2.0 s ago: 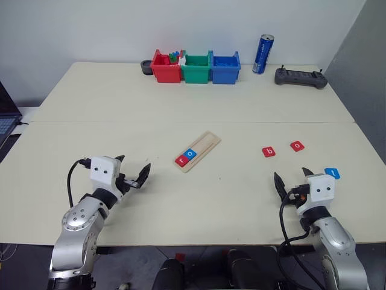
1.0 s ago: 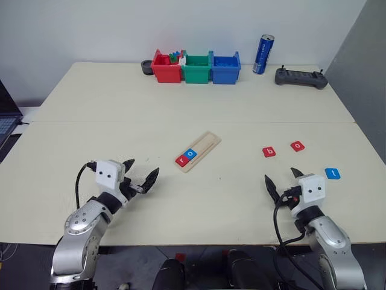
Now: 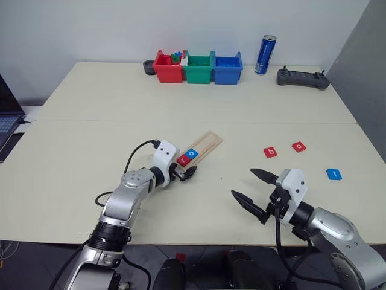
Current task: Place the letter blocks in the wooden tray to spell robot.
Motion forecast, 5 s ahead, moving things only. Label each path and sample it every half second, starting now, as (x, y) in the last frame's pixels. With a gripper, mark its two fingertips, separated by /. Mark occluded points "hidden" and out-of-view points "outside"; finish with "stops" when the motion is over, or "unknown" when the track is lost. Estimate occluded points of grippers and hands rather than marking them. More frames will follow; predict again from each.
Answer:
wooden tray: (199, 152) (200, 152) (209, 188) (213, 196) stops
red letter r block: (183, 160) (184, 160) (185, 191) (189, 194) stops
blue letter o block: (191, 154) (192, 154) (197, 188) (201, 194) stops
left gripper: (178, 153)/(197, 166) (180, 153)/(197, 165) (188, 181)/(192, 204) (193, 184)/(194, 208) (194, 182)/(194, 210) (182, 174)/(183, 201) (169, 166)/(173, 193) (168, 170)/(171, 198) (177, 167)/(180, 196) (181, 167)/(183, 195) (185, 165)/(186, 193)
right gripper: (231, 190)/(250, 169) (229, 189)/(247, 167) (242, 223)/(252, 193) (256, 222)/(265, 191) (257, 218)/(265, 188) (260, 206)/(273, 180) (264, 193)/(280, 172) (297, 191)/(321, 178) (305, 187)/(331, 175) (315, 187)/(345, 175) (320, 186)/(352, 174)

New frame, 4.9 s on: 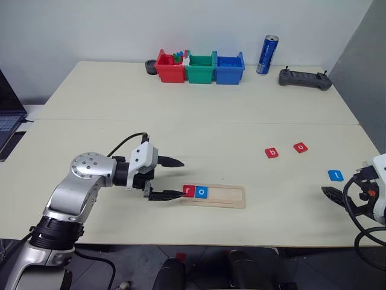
red letter b block: (272, 153) (272, 153) (270, 152) (269, 152) (268, 151) (269, 174) (264, 191) (264, 195) (264, 195) (263, 193) (223, 190)
left gripper: (185, 165)/(186, 193) (185, 164)/(187, 192) (183, 166)/(186, 194) (177, 172)/(178, 201) (171, 178)/(169, 209) (168, 187)/(162, 219) (173, 188)/(165, 220) (174, 187)/(169, 218) (180, 184)/(176, 216) (180, 184)/(177, 215) (176, 182)/(173, 213)
right gripper: (321, 187)/(353, 175) (316, 183)/(346, 173) (289, 171)/(314, 159) (272, 163)/(295, 152) (255, 156)/(276, 145) (264, 179)/(275, 172) (254, 191)/(273, 187) (257, 177)/(279, 163) (261, 205)/(265, 179) (261, 200)/(261, 187) (220, 196)/(223, 183)

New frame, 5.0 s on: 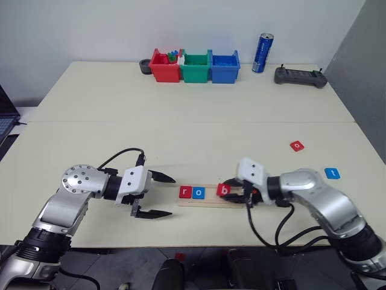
red letter b block: (223, 190) (216, 194) (215, 193) (214, 193) (213, 193) stops
red letter o block: (297, 146) (297, 146) (297, 146) (297, 146) (296, 146) (295, 145) (294, 144) (279, 163) (265, 180) (262, 185) (262, 185)
right gripper: (220, 196)/(223, 183) (212, 200)/(215, 186) (213, 199)/(215, 185) (218, 194)/(220, 182) (239, 179)/(244, 173) (282, 153)/(299, 143) (285, 147)/(302, 140) (272, 167)/(286, 160) (257, 181)/(273, 176) (246, 175)/(268, 167) (249, 185)/(263, 165)

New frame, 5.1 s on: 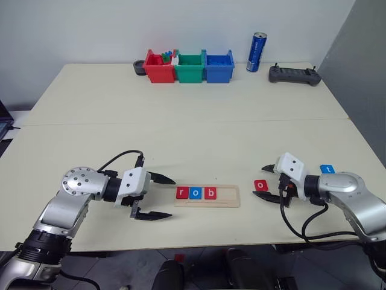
red letter o block: (261, 185) (259, 186) (247, 189) (227, 194) (225, 191) (225, 192) (225, 193) (225, 193) (223, 193) (220, 193) (217, 193)
left gripper: (176, 184)/(173, 215) (176, 184)/(173, 215) (177, 184)/(174, 215) (176, 184)/(174, 215) (178, 182)/(175, 214) (179, 182)/(177, 213) (179, 180)/(178, 211) (180, 179)/(179, 210) (180, 180)/(179, 211) (178, 183)/(176, 215) (176, 186)/(174, 218)
right gripper: (252, 192)/(262, 169) (254, 195)/(258, 175) (244, 196)/(246, 183) (226, 201)/(227, 187) (222, 198)/(224, 181) (220, 195)/(221, 174) (223, 179)/(223, 177) (221, 184)/(222, 182) (222, 186)/(223, 183) (222, 192)/(223, 189) (226, 196)/(228, 194)

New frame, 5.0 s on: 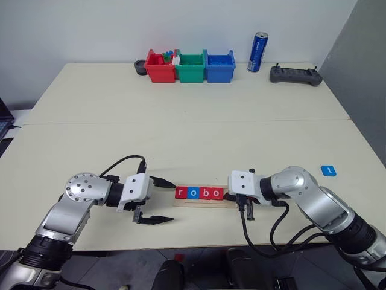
blue letter t block: (329, 171) hidden (330, 172) (322, 174) (284, 183) (263, 188) (262, 188) (260, 189) (254, 191) (238, 196) (232, 193)
left gripper: (176, 187)/(174, 219) (179, 183)/(177, 215) (183, 179)/(181, 211) (183, 181)/(181, 213) (181, 183)/(178, 215) stops
right gripper: (223, 198)/(224, 195) (270, 181)/(286, 173) (309, 170)/(337, 166) (309, 174)/(329, 171) (279, 186)/(292, 180) (254, 189)/(270, 181) (252, 188)/(268, 177) (257, 194)/(264, 182) (253, 198)/(256, 185) (239, 203)/(240, 189) (232, 200)/(235, 187)

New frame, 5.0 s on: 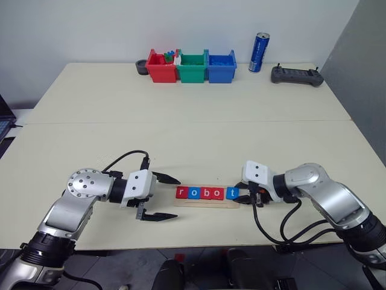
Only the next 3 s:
left gripper: (181, 184)/(178, 216) (182, 182)/(179, 215) (181, 183)/(178, 216) (181, 183)/(178, 216) (180, 184)/(178, 217) (182, 182)/(180, 214) (169, 177)/(170, 209)
right gripper: (232, 200)/(235, 187) (230, 206)/(234, 179) (229, 184)/(230, 175) (228, 185)/(230, 183) (226, 188)/(226, 187) (226, 188)/(227, 187) (232, 200)/(235, 180)

